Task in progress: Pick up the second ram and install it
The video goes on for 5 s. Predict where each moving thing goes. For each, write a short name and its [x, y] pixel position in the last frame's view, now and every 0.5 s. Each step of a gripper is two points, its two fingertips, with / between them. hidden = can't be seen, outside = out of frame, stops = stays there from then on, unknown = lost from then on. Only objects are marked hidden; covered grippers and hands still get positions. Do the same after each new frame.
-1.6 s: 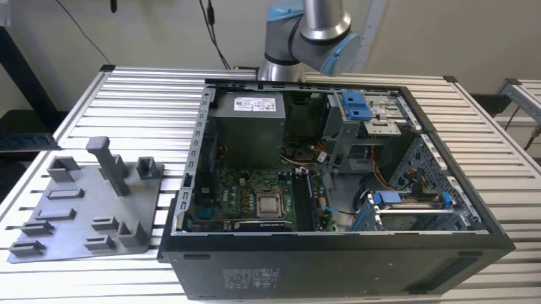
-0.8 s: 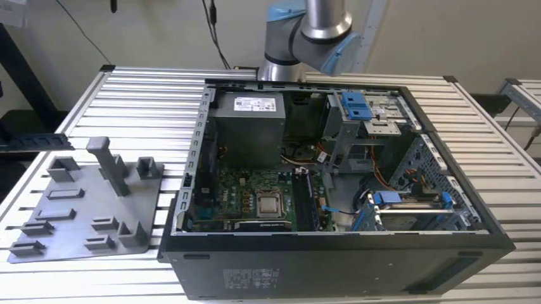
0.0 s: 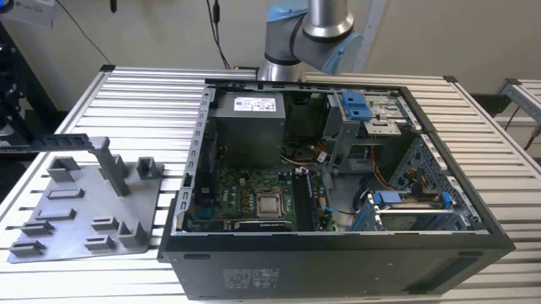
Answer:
RAM stick: [30, 143] [49, 143] [65, 144] [77, 144] [88, 144] [100, 144] [113, 144] [130, 144] [147, 144] [165, 144] [183, 144]
gripper: [24, 142]/[23, 145] [43, 142]/[42, 144] [61, 142]/[60, 144] [68, 142]/[67, 145] [75, 142]/[74, 145] [89, 142]/[88, 145] [107, 142]/[106, 144] [124, 142]/[124, 144] [142, 142]/[142, 144] [159, 142]/[158, 144] [177, 142]/[177, 144]

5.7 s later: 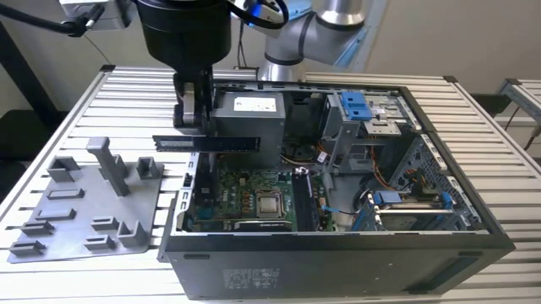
RAM stick: [207, 144] [221, 144] [235, 144] [250, 144] [266, 144] [283, 144] [299, 144] [315, 144] [327, 144] [336, 144] [339, 144]
gripper: [202, 142]/[202, 144] [216, 141]/[216, 144] [229, 141]/[229, 144] [245, 141]/[245, 143] [261, 141]/[262, 143] [278, 141]/[279, 143] [295, 141]/[295, 143] [310, 141]/[311, 143] [324, 141]/[325, 143] [333, 141]/[333, 143] [335, 141]/[335, 143]

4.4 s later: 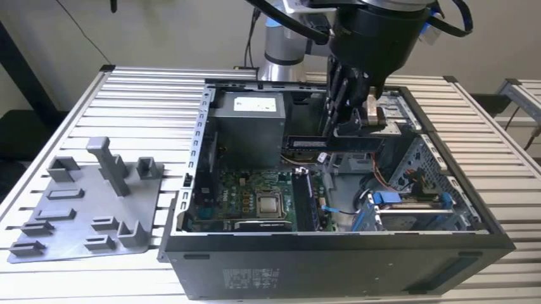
RAM stick: [336, 144] [338, 144] [339, 144] [339, 144] [337, 141] [335, 136] [332, 128] [330, 122] [328, 116] [326, 113] [326, 111]
gripper: [332, 141]/[332, 143] [334, 141]/[335, 143] [335, 141]/[336, 143] [335, 141]/[336, 143] [334, 138]/[335, 141] [332, 132]/[332, 134] [329, 125]/[330, 127] [327, 118]/[327, 120] [324, 112]/[325, 114] [323, 107]/[323, 109] [322, 106]/[323, 108]

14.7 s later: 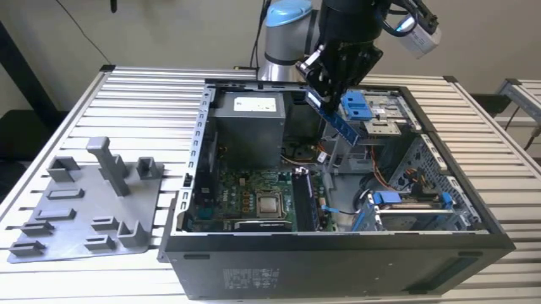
RAM stick: [330, 117] [330, 117] [330, 118] [330, 118] [330, 119] [330, 119] [330, 119] [329, 120] [329, 122] [330, 128] [331, 133]
gripper: [329, 109]/[327, 110] [330, 110]/[327, 110] [330, 110]/[328, 111] [330, 111]/[328, 111] [331, 111]/[328, 111] [331, 111]/[329, 112] [331, 112]/[329, 112] [331, 112]/[329, 112] [329, 113]/[327, 113] [331, 116]/[328, 117] [332, 122]/[330, 122]

